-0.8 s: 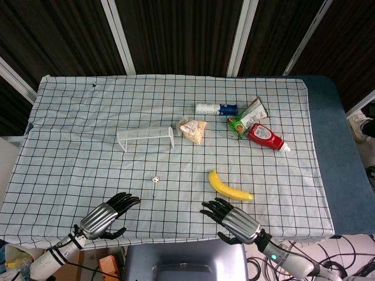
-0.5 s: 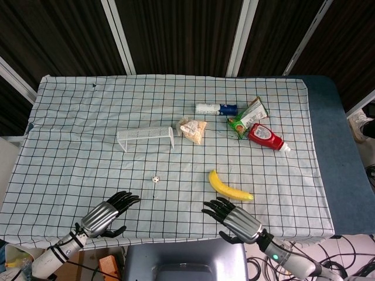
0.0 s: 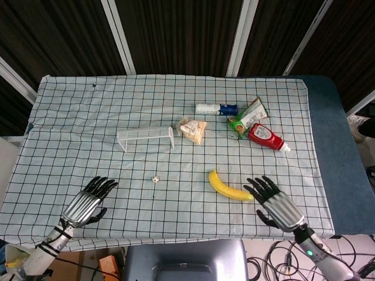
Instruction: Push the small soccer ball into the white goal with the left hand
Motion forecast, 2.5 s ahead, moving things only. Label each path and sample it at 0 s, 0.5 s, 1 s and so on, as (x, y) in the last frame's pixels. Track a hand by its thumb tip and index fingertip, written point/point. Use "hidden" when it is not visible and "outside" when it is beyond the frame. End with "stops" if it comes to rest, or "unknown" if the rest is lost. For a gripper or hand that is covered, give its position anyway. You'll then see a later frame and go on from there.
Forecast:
small soccer ball: (155, 179) (155, 179) (155, 179) (155, 179) (154, 159) (152, 143)
left robot hand: (106, 208)/(118, 183) (125, 202)/(130, 185) (141, 192)/(144, 177) (151, 186)/(153, 171) (145, 173)/(148, 155) (127, 170)/(130, 145)
right robot hand: (257, 211)/(244, 186) (299, 201)/(295, 174) (311, 199)/(309, 169) (312, 199)/(309, 170) (313, 199)/(310, 170) (313, 201)/(310, 172)

